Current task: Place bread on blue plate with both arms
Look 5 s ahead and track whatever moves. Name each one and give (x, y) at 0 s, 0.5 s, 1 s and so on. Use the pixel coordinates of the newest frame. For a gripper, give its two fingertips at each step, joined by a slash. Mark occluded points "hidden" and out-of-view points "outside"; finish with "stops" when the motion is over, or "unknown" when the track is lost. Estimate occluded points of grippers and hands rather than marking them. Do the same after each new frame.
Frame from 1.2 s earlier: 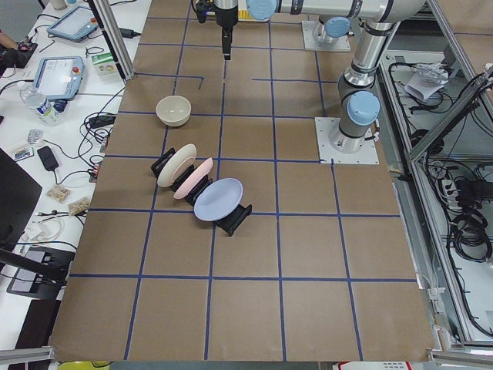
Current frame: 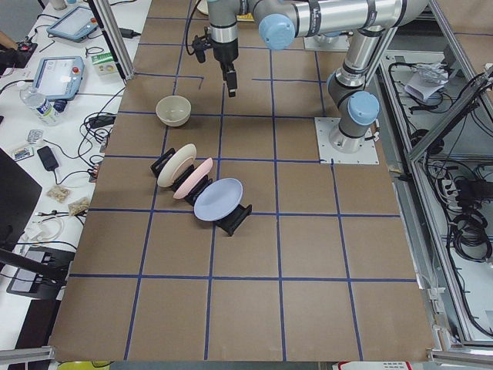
blue plate: (218, 199) (218, 199) (218, 199) (218, 199) (218, 199) (218, 199) (220, 198) (233, 188) (234, 153) (234, 117) (233, 87)
yellow ridged bread: (250, 14) (250, 14) (250, 14) (250, 14) (249, 9) (248, 5) (247, 1) hidden hidden hidden (241, 8)
left gripper: (232, 97)/(233, 92) (234, 135)/(235, 129) (235, 172)/(238, 167) (237, 210)/(241, 204) (236, 210)/(239, 206) (234, 208)/(236, 205) (234, 206)/(236, 203) (242, 198)/(244, 196) (239, 169)/(240, 166) (235, 139)/(236, 137) (229, 112)/(231, 109)
right gripper: outside outside outside (243, 18)/(243, 14) outside outside outside outside outside outside (236, 10)/(236, 7)

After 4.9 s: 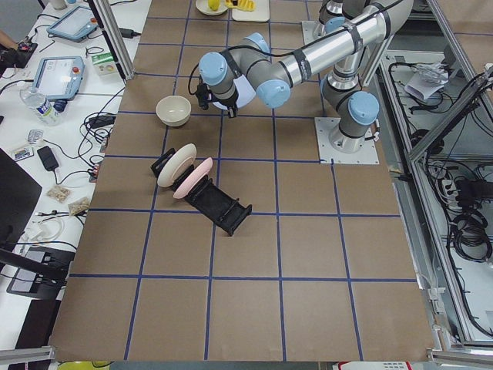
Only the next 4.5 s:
blue plate: (235, 92) (227, 75) stops
yellow ridged bread: (240, 4) (242, 17) (238, 30) hidden hidden hidden hidden (231, 70) stops
left gripper: (232, 118)/(233, 116) (222, 95)/(223, 93) (221, 94)/(222, 91) (218, 95)/(219, 92) (213, 97)/(214, 93) (214, 92)/(215, 88) (219, 83)/(220, 78) (224, 74)/(224, 69) (229, 70)/(229, 66) (233, 67)/(233, 63)
right gripper: (235, 6)/(235, 3) (237, 19)/(237, 16) (233, 33)/(233, 29) (230, 45)/(230, 42) (227, 58)/(227, 54) outside outside outside outside outside

